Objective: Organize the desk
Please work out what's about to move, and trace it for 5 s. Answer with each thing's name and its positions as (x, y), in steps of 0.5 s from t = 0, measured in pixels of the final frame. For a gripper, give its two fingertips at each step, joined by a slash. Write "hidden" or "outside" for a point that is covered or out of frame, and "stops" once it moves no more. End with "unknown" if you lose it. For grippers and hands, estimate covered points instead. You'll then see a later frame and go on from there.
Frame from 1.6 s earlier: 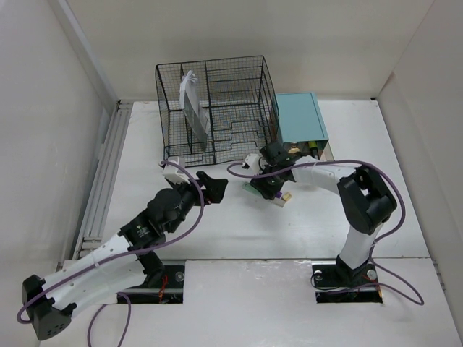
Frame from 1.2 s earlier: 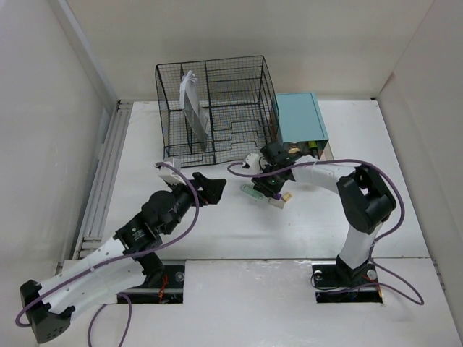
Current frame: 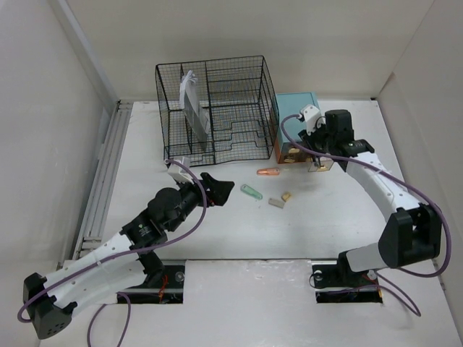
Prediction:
clear drawer with highlighters: (318, 156) (318, 156) (318, 156) (318, 156) (317, 153) (316, 148) stops
robot's left gripper: (211, 180)/(233, 182) (211, 180)/(233, 182) (211, 180)/(233, 182) (211, 180)/(233, 182) (211, 181)/(233, 183) (211, 182)/(232, 184) (229, 189)/(233, 189) (255, 188)/(271, 191) (280, 177)/(288, 178) (284, 176)/(291, 173) (287, 167)/(294, 163)
robot's right gripper: (308, 146)/(313, 142) (321, 148)/(327, 145) (315, 152)/(325, 145) (318, 149)/(318, 149) (319, 170)/(319, 170) (321, 151)/(321, 151) (315, 157)/(330, 142) (314, 167)/(321, 166) (308, 163)/(312, 162) (322, 150)/(329, 142) (323, 151)/(329, 143)

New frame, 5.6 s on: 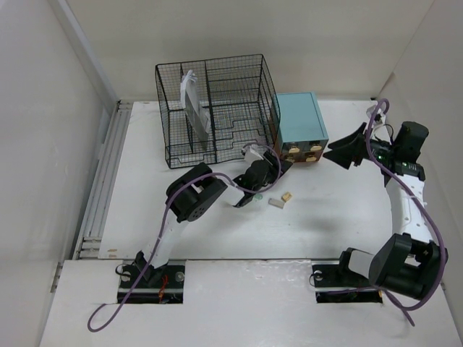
robot's left gripper: (285, 168)/(291, 163) (286, 169)/(290, 163) (286, 163)/(291, 157) (286, 162)/(290, 157) (288, 161)/(291, 157) (288, 165)/(290, 161) (289, 173)/(292, 170) (290, 179)/(300, 172) (295, 179)/(296, 179) (238, 185)/(255, 189) (238, 194)/(256, 201)
robot's right gripper: (323, 153)/(328, 145) (327, 155)/(331, 147) (326, 164)/(329, 155) (326, 165)/(329, 156) (326, 166)/(329, 156) (325, 166)/(329, 156) (325, 168)/(328, 158) (325, 169)/(328, 159) (326, 170)/(330, 159) (347, 166)/(360, 148) (410, 114)/(442, 102)

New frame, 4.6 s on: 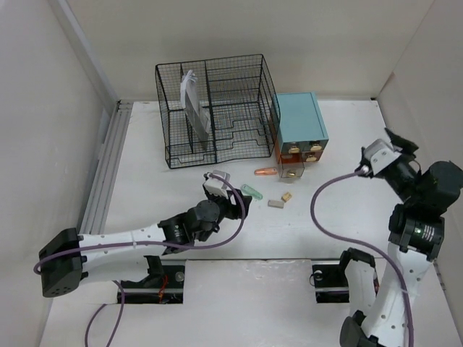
robot's left gripper: (233, 191)/(251, 196) (240, 195)/(257, 202) (242, 190)/(260, 197) (238, 192)/(256, 199) (236, 192)/(254, 200) (232, 195)/(250, 203) (223, 197)/(241, 202) (218, 198)/(236, 202) (216, 198)/(234, 202) (224, 202)/(242, 207) (229, 204)/(247, 209)
robot's right gripper: (365, 144)/(387, 127) (430, 96)/outside (461, 12)/outside (315, 125)/(319, 121) (285, 170)/(301, 152) (283, 199)/(282, 186) (273, 213)/(273, 202) (273, 207)/(274, 196) (274, 204)/(275, 202) (293, 153)/(295, 150) (294, 154)/(296, 151)

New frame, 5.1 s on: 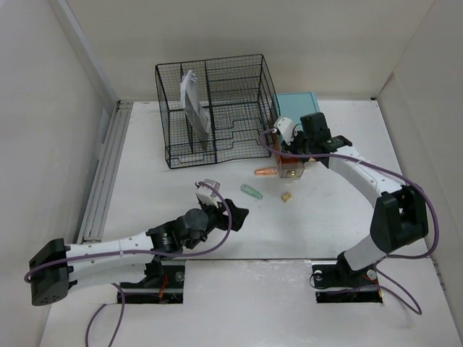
robot's right gripper: (294, 154)/(296, 151) (291, 158)/(297, 150) (289, 180)/(290, 177) (287, 203)/(286, 195) (287, 201)/(285, 192) (285, 199)/(283, 190) (286, 198)/(284, 189) (286, 197)/(285, 189) (286, 197)/(285, 192) (280, 165)/(282, 159) (288, 160)/(291, 153)

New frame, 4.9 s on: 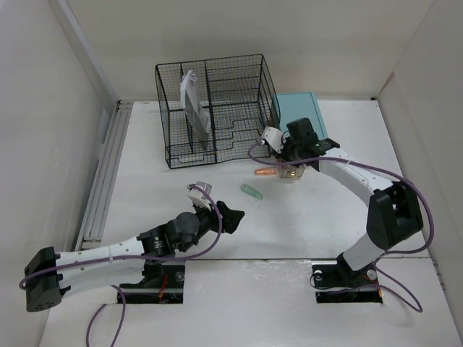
robot's right gripper: (288, 159)/(291, 154) (289, 161)/(289, 161) (292, 184)/(292, 184) (290, 175)/(290, 175) (290, 167)/(290, 167) (291, 164)/(291, 164) (289, 167)/(289, 167) (308, 152)/(308, 152) (320, 169)/(325, 172) (316, 159)/(319, 164) (312, 152)/(315, 157)

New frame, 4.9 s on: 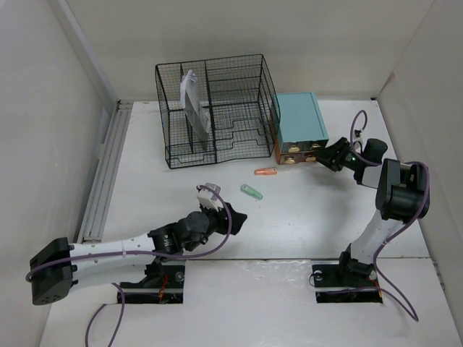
empty clear drawer with gold knob: (311, 157) (311, 157) (311, 157) (311, 157) (311, 157) (311, 157) (311, 158) (313, 164) (314, 168) stops
robot's left gripper: (231, 210)/(246, 214) (232, 209)/(246, 213) (231, 208)/(246, 213) (231, 207)/(246, 211) (231, 207)/(246, 211) (231, 207)/(246, 211) (231, 207)/(246, 212) (232, 208)/(247, 212) (233, 208)/(247, 213) (233, 208)/(248, 213) (239, 204)/(251, 208)
robot's right gripper: (313, 152)/(316, 158) (311, 153)/(315, 159) (309, 155)/(313, 161) (308, 156)/(312, 162) (304, 156)/(307, 161) (306, 156)/(309, 161) (307, 160)/(309, 164) (308, 172)/(312, 175) (310, 179)/(314, 183) (307, 182)/(312, 188) (311, 181)/(311, 181)

